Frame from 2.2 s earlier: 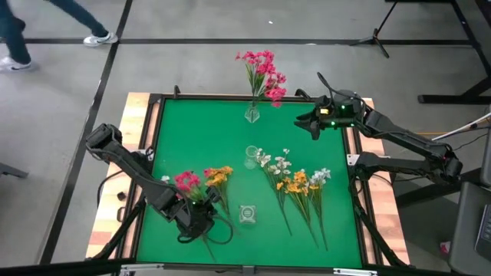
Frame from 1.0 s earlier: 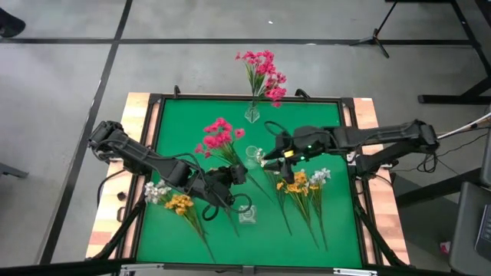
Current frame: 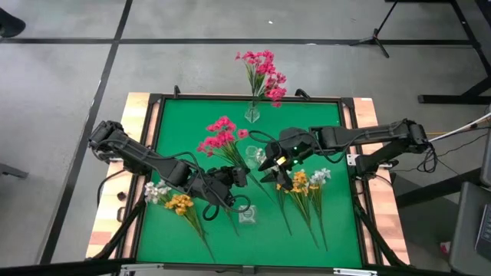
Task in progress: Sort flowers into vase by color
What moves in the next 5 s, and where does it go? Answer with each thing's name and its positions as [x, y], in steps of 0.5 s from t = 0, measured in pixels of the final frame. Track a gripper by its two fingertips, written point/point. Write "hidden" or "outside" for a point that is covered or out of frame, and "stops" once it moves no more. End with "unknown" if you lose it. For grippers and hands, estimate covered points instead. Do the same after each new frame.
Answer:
pink flower bunch: [227, 146] [228, 146] [229, 146] [228, 146] [228, 147] [227, 145] [233, 121] [240, 96] [249, 86] [257, 92] [252, 108]
robot's left gripper: [249, 170]/[248, 170] [251, 169]/[250, 170] [251, 171]/[250, 171] [251, 171]/[250, 171] [251, 173]/[250, 173] [250, 174]/[247, 175] [241, 176]/[239, 179] [232, 186]/[230, 194] [201, 159]/[200, 168] [199, 148]/[199, 157] [199, 146]/[200, 155]
robot's right gripper: [261, 182]/[259, 172] [256, 182]/[255, 172] [255, 179]/[254, 172] [254, 176]/[254, 174] [254, 175]/[254, 175] [253, 173]/[253, 173] [250, 145]/[250, 145] [244, 112]/[244, 112] [244, 97]/[244, 97] [250, 99]/[250, 99] [244, 121]/[244, 121]

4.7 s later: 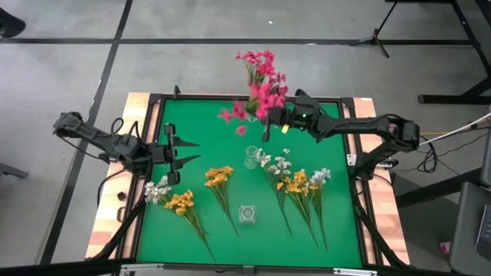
pink flower bunch: [256, 106] [249, 109] [245, 95] [243, 91] [242, 88] [242, 86] [241, 85] [241, 84] [242, 84] [239, 89] [241, 90]
pink flower bunch: [262, 77] [262, 77] [263, 76] [263, 75] [263, 75] [263, 75] [263, 74] [262, 74] [263, 74] [272, 79] [272, 79]
robot's right gripper: [245, 110]/[245, 110] [247, 118]/[247, 117] [247, 110]/[247, 110] [247, 102]/[247, 102] [248, 99]/[248, 99] [248, 96]/[248, 96] [250, 96]/[250, 96] [249, 99]/[249, 99] [252, 103]/[252, 103] [255, 107]/[255, 107] [256, 109]/[257, 108]

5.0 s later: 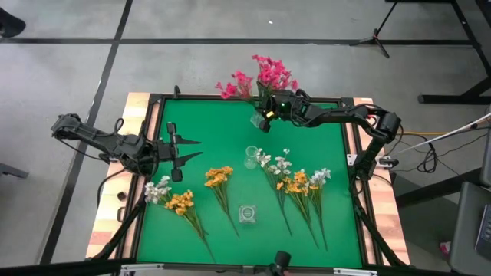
pink flower bunch: [241, 90] [243, 92] [249, 91] stops
robot's left gripper: [201, 143]/[202, 152] [201, 143]/[202, 152] [201, 143]/[202, 152] [201, 143]/[202, 152] [201, 143]/[202, 152] [201, 148]/[201, 156] [196, 168]/[194, 176] [195, 174]/[193, 182] [195, 175]/[193, 183] [196, 177]/[195, 184] [201, 181]/[200, 188]
robot's right gripper: [256, 109]/[257, 108] [257, 109]/[258, 108] [257, 111]/[261, 104] [261, 110]/[265, 103] [268, 109]/[272, 102] [286, 134]/[289, 127] [294, 184]/[296, 176] [285, 197]/[290, 190] [282, 205]/[287, 198] stops

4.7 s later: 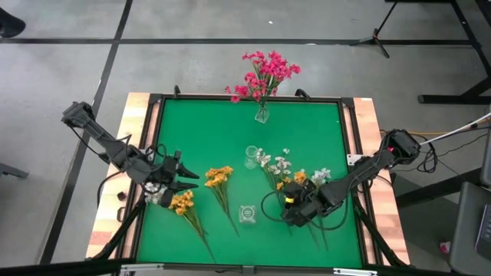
white flower bunch: [275, 177] [275, 177] [275, 177] [275, 176] [268, 173] [265, 166] [269, 148] [251, 117] [256, 115] [262, 112] [264, 111]
robot's left gripper: [199, 179]/[198, 186] [201, 181]/[200, 188] [201, 178]/[201, 185] [201, 178]/[201, 185] [201, 178]/[201, 185] [201, 178]/[201, 185] [201, 178]/[201, 185] [201, 178]/[201, 185] [202, 176]/[201, 183] [202, 173]/[201, 181] [202, 169]/[202, 177]
robot's right gripper: [283, 204]/[289, 198] [284, 208]/[289, 202] [281, 208]/[287, 202] [280, 207]/[286, 200] [283, 201]/[284, 200] [284, 196]/[284, 196] [292, 180]/[292, 180] [277, 155]/[277, 155] [242, 151]/[242, 151] [267, 133]/[267, 132] [258, 138]/[258, 138]

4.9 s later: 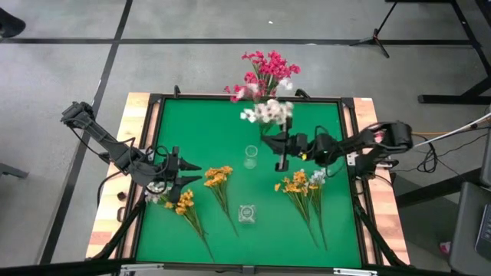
white flower bunch: [266, 110] [256, 115] [245, 120] [241, 122] [240, 123] [241, 122] [245, 125] stops
robot's right gripper: [262, 137]/[262, 137] [252, 143]/[252, 143] [250, 142]/[250, 142] [248, 145]/[248, 145] [248, 144]/[248, 144] [251, 147]/[251, 145] [251, 149]/[251, 143] [265, 150]/[266, 144] [291, 184]/[293, 179] [319, 207]/[325, 205] [321, 222]/[327, 220]

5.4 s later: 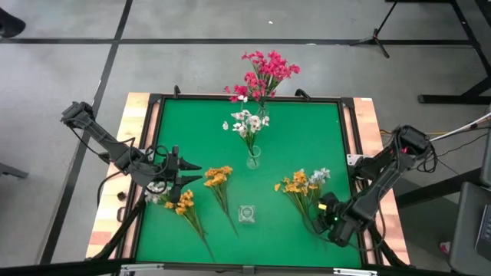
white flower bunch: [318, 195] [318, 194] [319, 188] [322, 175] [319, 162] [314, 147] [313, 138] [308, 138] [303, 138] [305, 131] [306, 121]
robot's right gripper: [318, 221]/[326, 217] [314, 216]/[324, 211] [321, 213]/[322, 213] [321, 203]/[322, 203] [323, 186]/[324, 186] [305, 170]/[306, 169] [294, 147]/[294, 146] [271, 154]/[272, 153] [262, 161]/[262, 160] [291, 141]/[292, 140] [281, 133]/[281, 132]

